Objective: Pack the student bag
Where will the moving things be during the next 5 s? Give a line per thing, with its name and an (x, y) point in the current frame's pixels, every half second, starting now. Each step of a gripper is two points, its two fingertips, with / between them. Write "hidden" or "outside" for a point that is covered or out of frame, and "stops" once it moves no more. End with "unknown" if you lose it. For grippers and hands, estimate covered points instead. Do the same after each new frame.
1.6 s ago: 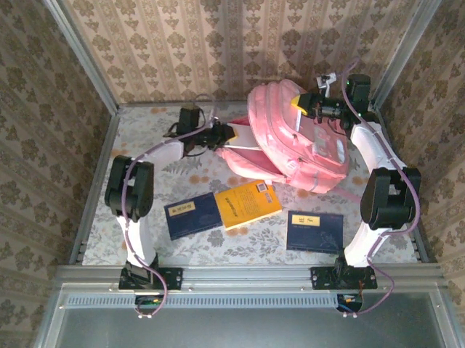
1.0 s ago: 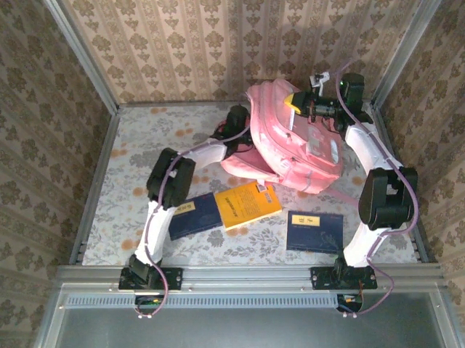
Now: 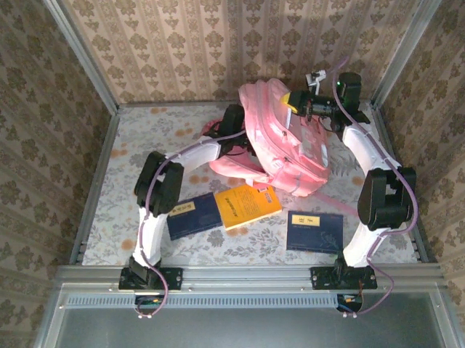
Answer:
pink backpack: (274, 140) (276, 141) (278, 142) (284, 143) (298, 146) (306, 148) stops
yellow book: (248, 204) (248, 204) (248, 204) (248, 204) (248, 204) (248, 204) (248, 204) (249, 205) (253, 207) (258, 209) (259, 210)
robot's left gripper: (272, 148)/(285, 137) (256, 142)/(267, 129) (212, 139)/(226, 125) (194, 161)/(211, 150) (184, 181)/(203, 169) (172, 213)/(192, 199) (183, 246)/(206, 235) (178, 246)/(198, 230) (175, 243)/(193, 224) (172, 216)/(190, 199) (170, 224)/(188, 206)
robot's right gripper: (281, 100)/(281, 101) (282, 103)/(282, 104) (287, 107)/(287, 107) (283, 112)/(283, 112) (284, 114)/(293, 114) (240, 151)/(248, 148) (205, 195)/(212, 192) (194, 196)/(202, 193) (201, 204)/(209, 200) (207, 215)/(215, 212) (201, 203)/(208, 203)

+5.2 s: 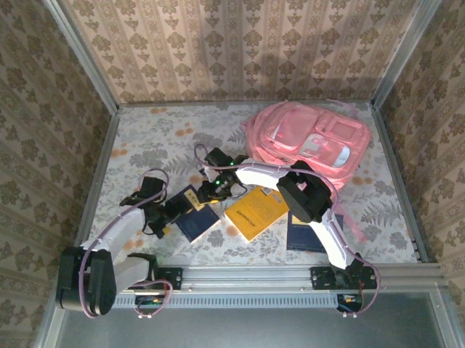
dark blue book: (192, 214) (186, 217) (194, 202) (202, 187) (199, 178) (196, 174) (197, 170) (200, 167) (212, 159) (227, 146) (226, 147)
robot's left gripper: (170, 229)/(188, 212) (171, 230)/(189, 212) (171, 229)/(189, 211) (166, 210)/(184, 193) (177, 197)/(191, 180) (189, 177)/(191, 173) (191, 171)/(192, 170) (196, 167)/(196, 166) (193, 171)/(198, 162) (202, 170)/(207, 159) (210, 166)/(215, 156)
robot's right gripper: (200, 204)/(207, 203) (194, 209)/(201, 209) (196, 210)/(197, 210) (213, 184)/(214, 185) (209, 171)/(210, 172) (209, 171)/(210, 171) (210, 169)/(218, 178) (207, 160)/(209, 167) (220, 160)/(220, 161) (239, 141)/(239, 142) (234, 145)/(234, 147)

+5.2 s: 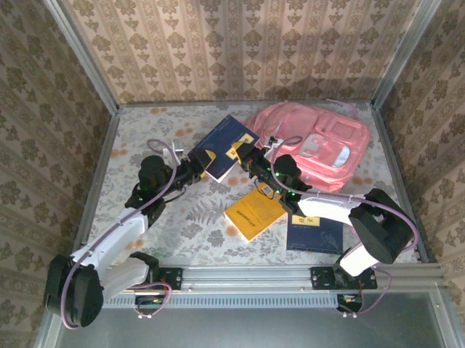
pink backpack: (306, 148) (306, 148) (306, 148) (306, 148) (306, 148) (306, 148) (301, 147) (278, 145) (255, 142) (240, 140) (235, 138)
dark blue book: (225, 148) (225, 148) (194, 144) (186, 150) (188, 152) (190, 154) (188, 154) (182, 156) (176, 158) (178, 157) (191, 152)
robot's left gripper: (211, 162)/(214, 155) (213, 157)/(213, 156) (178, 153)/(179, 151) (176, 159)/(178, 158) (178, 162)/(180, 161) (179, 163)/(181, 163) (179, 163)/(181, 163) (180, 163)/(181, 163) (174, 166)/(176, 166) (164, 167)/(166, 166) (181, 159)/(182, 158)
robot's right gripper: (234, 146)/(234, 147) (235, 145)/(235, 147) (263, 133)/(269, 140) (278, 114)/(283, 120) (275, 120)/(281, 125) (281, 118)/(287, 124) (279, 119)/(282, 122) (276, 117)/(278, 119) (254, 102)/(255, 103) (228, 106)/(228, 107) (232, 95)/(232, 95)

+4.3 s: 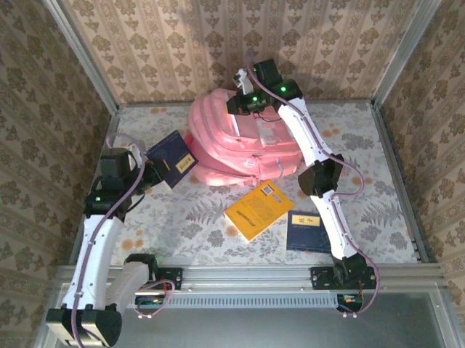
pink backpack: (241, 141) (237, 139) (233, 137) (230, 136) (228, 134) (229, 135) (228, 135) (226, 140) (224, 146) stops
dark blue book: (172, 159) (186, 154) (200, 149) (211, 145) hidden hidden hidden hidden hidden hidden hidden
robot's left gripper: (164, 167)/(166, 166) (176, 164)/(177, 163) (189, 151)/(189, 150) (219, 136)/(220, 135) (242, 143)/(245, 134) (222, 135)/(226, 123) (186, 145)/(195, 132) (172, 167)/(183, 155) (180, 174)/(194, 166) (199, 188)/(215, 184) (202, 195)/(218, 192)
robot's right gripper: (226, 110)/(227, 110) (235, 96)/(235, 96) (231, 92)/(231, 92) (224, 94)/(224, 94) (221, 92)/(222, 92) (225, 95)/(225, 95) (232, 98)/(232, 98) (209, 112)/(212, 112) (220, 110)/(232, 108) (251, 103)/(265, 100) (275, 139)/(295, 131)

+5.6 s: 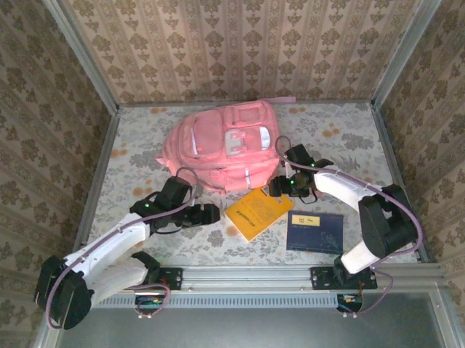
yellow book: (259, 210) (255, 211) (245, 214) (236, 218) (229, 219) (227, 220) (228, 220) (231, 222) (239, 217) (248, 212) (253, 218)
robot's left gripper: (202, 220)/(219, 217) (202, 231)/(218, 226) (196, 234)/(212, 227) (196, 236)/(211, 228) (198, 236)/(213, 228) (198, 235)/(212, 229) (190, 228)/(204, 220) (198, 214)/(215, 210) (221, 205)/(232, 204) (234, 208)/(238, 208) (234, 213)/(236, 213)
robot's right gripper: (273, 192)/(290, 193) (273, 198)/(289, 200) (254, 210)/(268, 212) (251, 220)/(265, 220) (247, 221)/(256, 223) (246, 219)/(248, 220) (251, 216)/(252, 215) (255, 219)/(256, 219) (257, 211)/(258, 211) (259, 199)/(260, 199) (263, 199)/(268, 201)

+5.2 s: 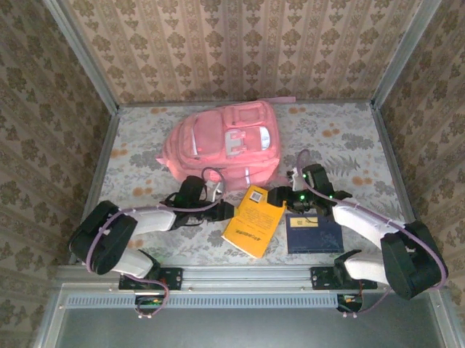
yellow book: (255, 221) (255, 224) (247, 218) (238, 203) (236, 193) (237, 185) (253, 166) (258, 151) (256, 149) (243, 146) (223, 141)
robot's left gripper: (236, 214)/(238, 214) (241, 214)/(243, 214) (244, 213)/(246, 213) (224, 190)/(226, 191) (222, 182)/(223, 183) (224, 176)/(224, 177) (220, 170)/(222, 171) (229, 167)/(234, 164) (236, 158)/(237, 156) (240, 157)/(240, 156) (178, 153)/(180, 151)
robot's right gripper: (265, 200)/(276, 204) (271, 214)/(283, 216) (267, 212)/(279, 214) (260, 194)/(276, 192) (239, 183)/(245, 180) (243, 179)/(242, 178) (265, 159)/(266, 159) (267, 144)/(267, 146) (263, 144)/(264, 146) (264, 145)/(265, 147) (265, 156)/(274, 162)

